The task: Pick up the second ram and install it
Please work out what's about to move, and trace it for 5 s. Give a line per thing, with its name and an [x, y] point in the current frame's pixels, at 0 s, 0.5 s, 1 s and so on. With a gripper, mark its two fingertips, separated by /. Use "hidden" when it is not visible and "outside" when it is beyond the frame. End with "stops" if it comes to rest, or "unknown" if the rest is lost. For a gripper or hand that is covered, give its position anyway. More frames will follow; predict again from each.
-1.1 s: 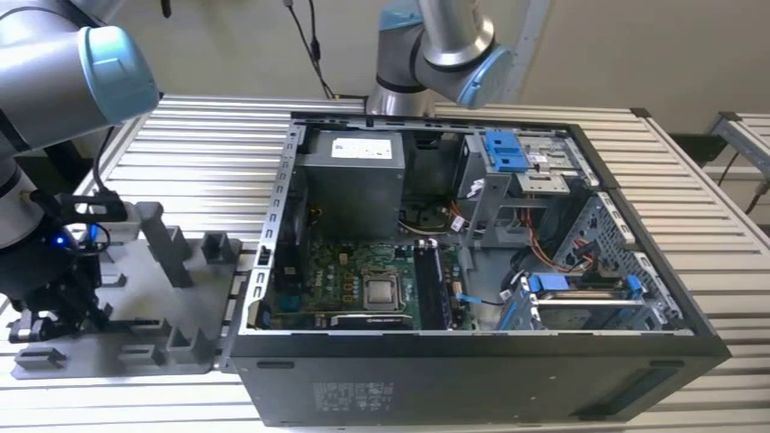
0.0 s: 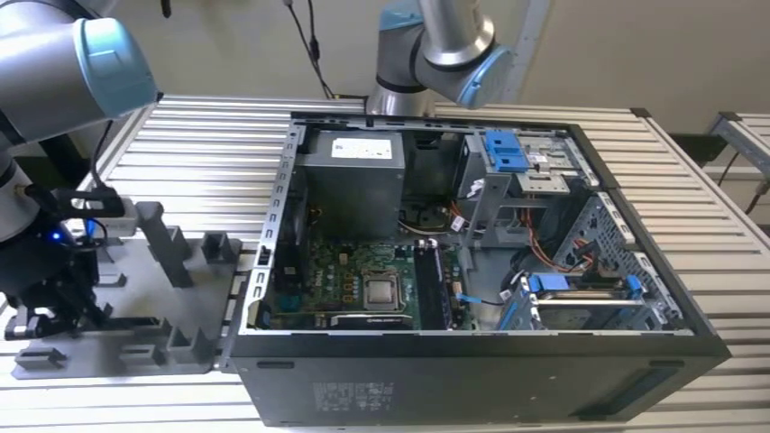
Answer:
RAM stick: [95, 325] [93, 323] [91, 321] [89, 319] [87, 317] [84, 314] [82, 312] [80, 310] stops
gripper: [92, 330]/[91, 333] [90, 327]/[89, 330] [88, 325]/[86, 328] [86, 323]/[85, 326] [85, 322]/[83, 325] [82, 319]/[81, 322] [80, 317]/[79, 320] [78, 315]/[77, 318] stops

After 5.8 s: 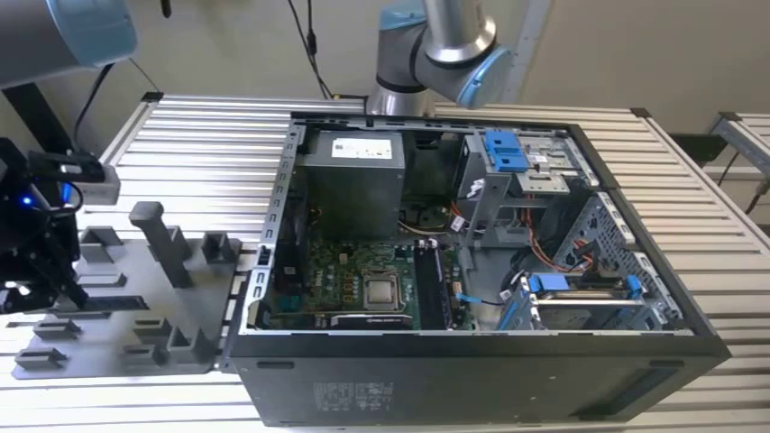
RAM stick: [73, 304] [72, 302] [71, 300] [69, 298] [68, 296] [66, 295] [64, 292] [61, 290] [59, 287] [57, 285] [54, 282]
gripper: [73, 310]/[72, 313] [72, 309]/[71, 313] [71, 308]/[69, 311] [68, 305]/[67, 308] [66, 303]/[65, 306] [64, 301]/[63, 304] [62, 299]/[60, 302] [60, 297]/[58, 300] [57, 293]/[55, 297] [53, 290]/[52, 293] [51, 287]/[49, 290]

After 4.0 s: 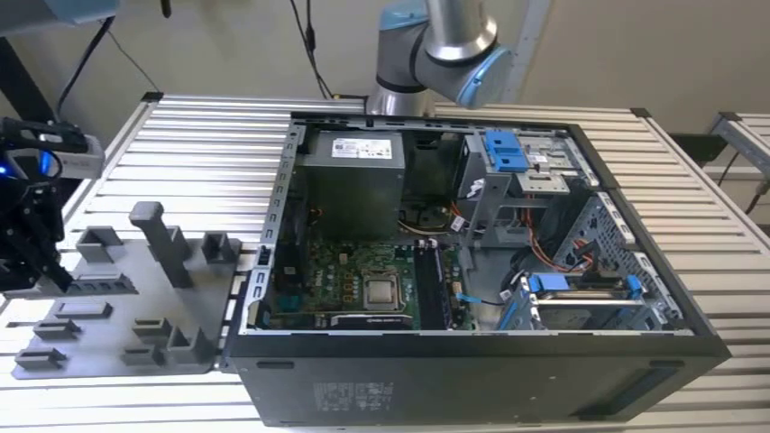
RAM stick: [59, 287] [57, 285] [54, 282] [52, 279] [48, 275] [44, 271] [40, 267] [36, 263] [32, 258] [28, 254] [24, 250]
gripper: [57, 293]/[55, 297] [53, 290]/[52, 293] [51, 287]/[49, 290] [47, 284]/[46, 287] [43, 280]/[42, 283] [40, 276]/[38, 279] [36, 272]/[34, 275] [31, 267]/[29, 271] [26, 263]/[24, 266] [22, 259]/[20, 262] [18, 255]/[16, 258]

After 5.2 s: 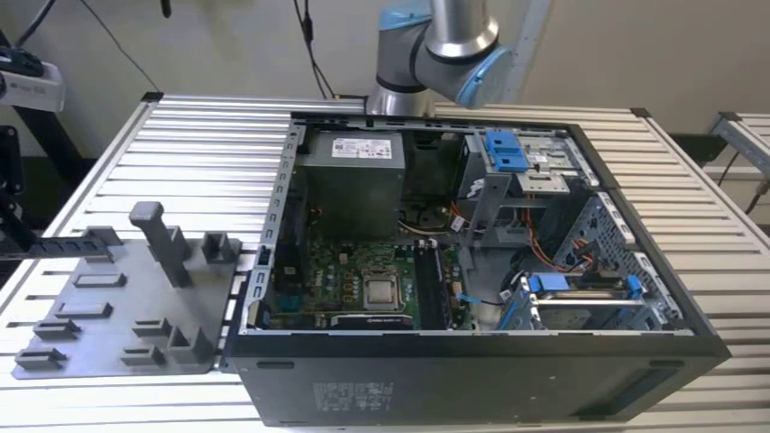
RAM stick: [23, 248] [18, 243] [13, 237] [8, 232] [6, 227] [4, 223] [2, 218] [0, 213] [0, 206] [0, 200] [0, 192]
gripper: [17, 253]/[14, 256] [12, 248]/[9, 251] [6, 242]/[4, 246] [1, 237]/outside outside outside outside outside outside outside outside

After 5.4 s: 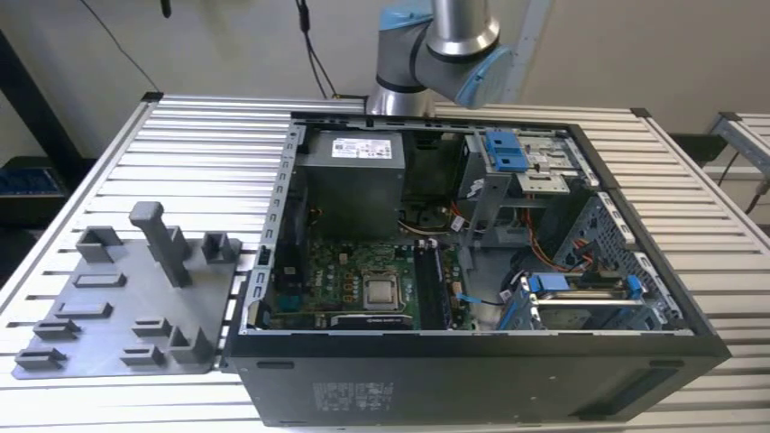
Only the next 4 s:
RAM stick: [0, 182] [0, 176] [0, 174] [0, 174] [0, 174] [0, 174] [1, 174] [7, 174] [20, 174]
gripper: outside outside outside outside outside outside outside outside [13, 179]/[10, 183]

